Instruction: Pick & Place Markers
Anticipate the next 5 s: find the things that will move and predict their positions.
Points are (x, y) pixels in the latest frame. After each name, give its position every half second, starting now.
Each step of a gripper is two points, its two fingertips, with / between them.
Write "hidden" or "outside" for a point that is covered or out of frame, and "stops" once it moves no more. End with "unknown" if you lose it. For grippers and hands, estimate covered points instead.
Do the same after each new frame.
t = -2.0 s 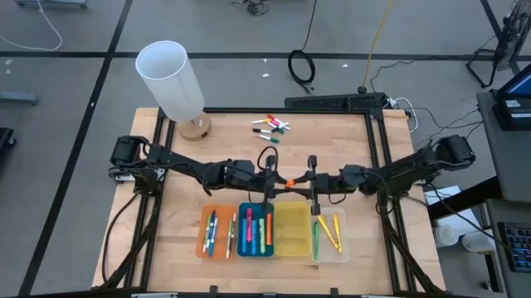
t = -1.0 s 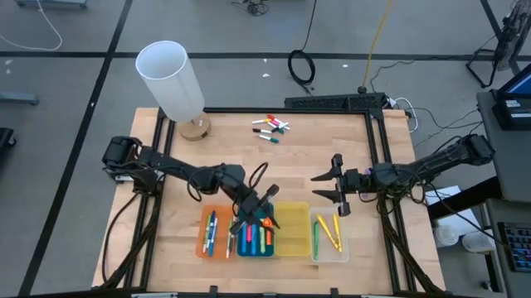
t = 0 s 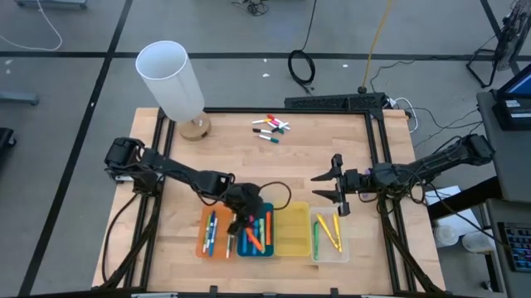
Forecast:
robot's left gripper: (260, 215)/(256, 227) (282, 211)/(277, 225) stops
robot's right gripper: (312, 191)/(311, 181) (312, 191)/(311, 181) (312, 192)/(311, 182) (322, 176)/(326, 171) (355, 177)/(362, 174) (345, 187)/(347, 185) (372, 184)/(372, 184) (369, 183)/(369, 183) (355, 165)/(355, 165) (342, 151)/(345, 145) (341, 142)/(345, 135)

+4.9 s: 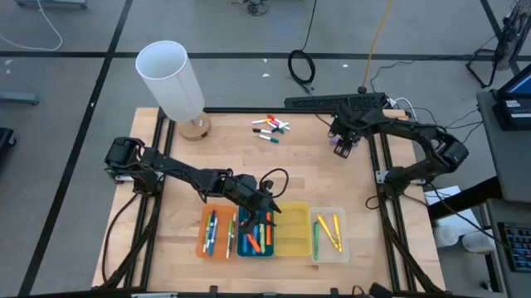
purple marker: (344, 142) (344, 141) hidden hidden hidden (299, 177) (298, 178) (290, 191) (263, 216) (263, 230) (265, 232)
robot's left gripper: (281, 212)/(276, 225) (281, 212)/(276, 225) (282, 204)/(278, 217) (286, 190)/(284, 203) (290, 169)/(292, 182) (299, 173)/(300, 187) (300, 171)/(301, 183) (297, 189)/(296, 193) (264, 233)/(264, 237) (259, 215)/(263, 226) (256, 158)/(262, 177)
robot's right gripper: (343, 144)/(347, 137) (340, 147)/(342, 142) (330, 146)/(331, 144) (298, 156)/(298, 154) (299, 176)/(299, 173) (298, 177)/(297, 174) (296, 180)/(295, 178) (297, 180)/(296, 172) (301, 179)/(299, 166) (300, 179)/(298, 167) (297, 169)/(298, 158)

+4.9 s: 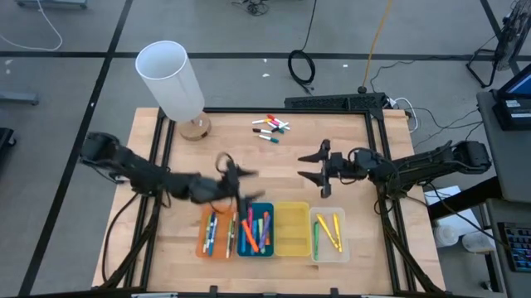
white marker with red cap: (276, 121) (276, 121) (276, 121) (277, 122) (277, 124) (278, 127) (283, 135) (288, 144) (293, 150) stops
white marker with black cap: (280, 127) (280, 127) (280, 127) (281, 127) (282, 127) (282, 127) hidden hidden (304, 139) hidden hidden
white marker with pink cap: (280, 125) (280, 125) (280, 125) (280, 126) (280, 127) (281, 129) (286, 135) (291, 141) stops
white marker with teal cap: (275, 127) (275, 127) (275, 127) (273, 130) (271, 132) (269, 133) stops
robot's left gripper: (261, 176)/(266, 195) (251, 132)/(251, 146) (247, 123)/(248, 137) (247, 124)/(248, 138) (247, 124)/(248, 138) (247, 124)/(248, 139) (248, 126)/(249, 140) (249, 131)/(249, 145) stops
robot's right gripper: (298, 173)/(298, 161) (300, 151)/(305, 142) (282, 125)/(284, 116) (281, 130)/(283, 122) (283, 131)/(284, 123) (286, 129)/(286, 128) (289, 134)/(290, 133) (307, 156)/(307, 154) (306, 148)/(309, 141) (297, 154)/(296, 146) (295, 154)/(295, 146)

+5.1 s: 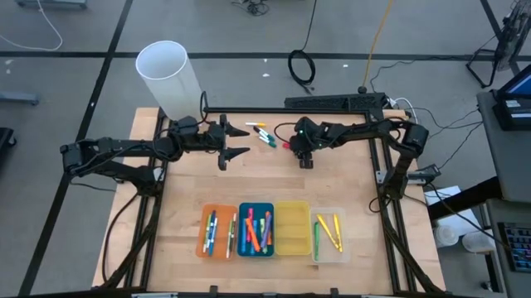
white marker with red cap: (292, 147) (291, 168) (290, 188) (290, 208) (293, 224) stops
robot's right gripper: (296, 155)/(296, 148) (298, 155)/(298, 154) (290, 159)/(290, 158) (295, 211)/(294, 210) (298, 226)/(297, 222) (292, 207)/(291, 202) (304, 144)/(305, 140) (310, 134)/(314, 127) (305, 141)/(309, 134) (307, 145)/(309, 140) (309, 145)/(310, 144)

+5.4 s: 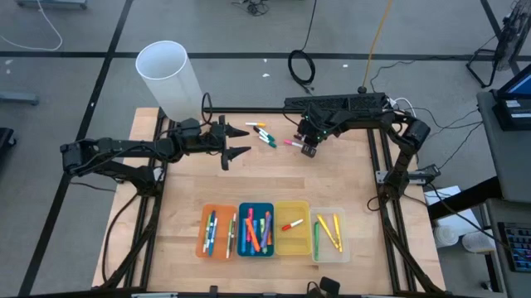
white marker with black cap: (304, 137) (300, 157) (293, 197) (292, 216) (293, 219) (287, 227) (280, 232) stops
robot's right gripper: (309, 145)/(310, 144) (300, 148)/(300, 147) (293, 198)/(293, 196) (298, 222)/(298, 220) (298, 222)/(298, 219) (295, 223)/(294, 219) (288, 207)/(287, 197) (290, 142)/(293, 134) (296, 143)/(299, 137) (297, 148)/(301, 142) (300, 153)/(300, 152)

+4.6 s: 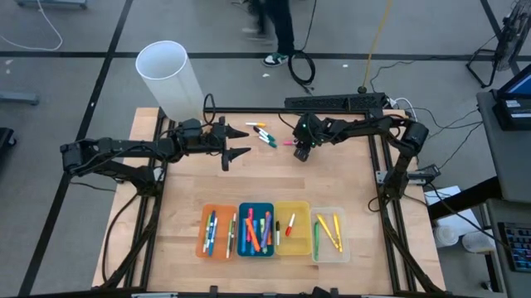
white marker with pink cap: (293, 144) (291, 150) (290, 162) (292, 198) (292, 221) stops
white marker with yellow cap: (256, 124) (256, 124) (256, 124) (256, 124) (256, 124) (256, 124) (256, 124) (256, 124) (255, 124) (255, 123) (269, 123)
robot's left gripper: (250, 135)/(251, 149) (250, 135)/(251, 149) (250, 135)/(251, 149) (250, 135)/(251, 149) (250, 135)/(251, 149) (248, 130)/(251, 143) (248, 132)/(255, 141) (255, 123)/(263, 132) (243, 118)/(252, 125) (245, 119)/(253, 126) (252, 123)/(258, 132)
robot's right gripper: (299, 149)/(301, 144) (299, 154)/(300, 153) (290, 162)/(290, 161) (291, 208)/(291, 206) (297, 221)/(297, 219) (295, 223)/(293, 217) (294, 217)/(291, 208) (295, 201)/(292, 191) stops

